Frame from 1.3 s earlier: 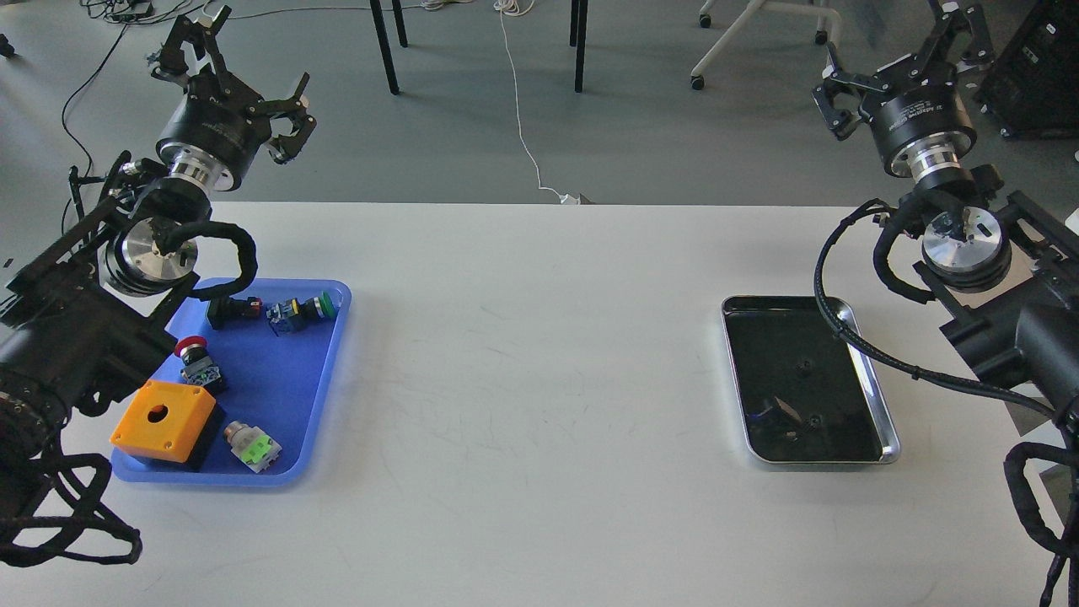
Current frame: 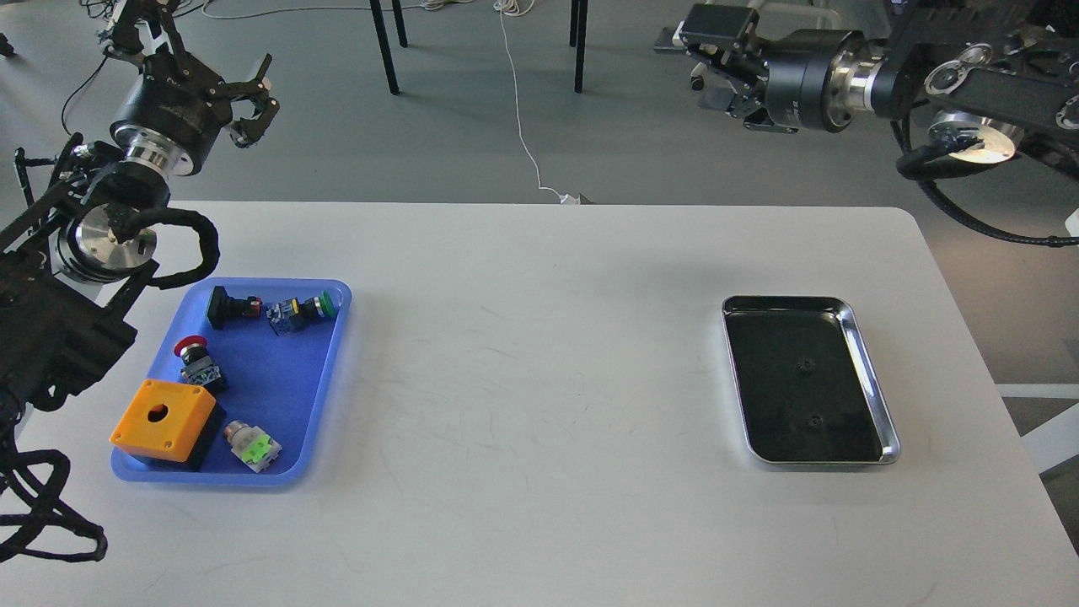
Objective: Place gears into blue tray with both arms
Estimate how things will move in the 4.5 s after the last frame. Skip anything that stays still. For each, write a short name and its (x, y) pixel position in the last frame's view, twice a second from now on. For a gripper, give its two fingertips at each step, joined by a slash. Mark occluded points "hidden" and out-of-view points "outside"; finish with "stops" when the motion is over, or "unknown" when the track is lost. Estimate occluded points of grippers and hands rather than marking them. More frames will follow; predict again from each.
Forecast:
small black gear: (804, 366) (804, 366) (804, 366) (804, 366) (802, 367) (756, 330) (596, 368) (534, 397) (529, 406) (529, 406)
robot's left gripper: outside/(256, 54) outside/(265, 43) outside/(265, 57) outside/(258, 62) (174, 1)/(255, 62) outside/(244, 58) outside/(242, 60) outside/(202, 46) outside/(195, 36) outside/(190, 53)
robot's right gripper: (651, 89)/(702, 125) (743, 311)/(791, 279) (770, 360)/(804, 338) (789, 367)/(818, 350) (797, 371)/(812, 362) (775, 336)/(787, 328) (574, 364)/(586, 357) (521, 413)/(538, 405) (491, 384)/(539, 364) (624, 93)/(658, 129)

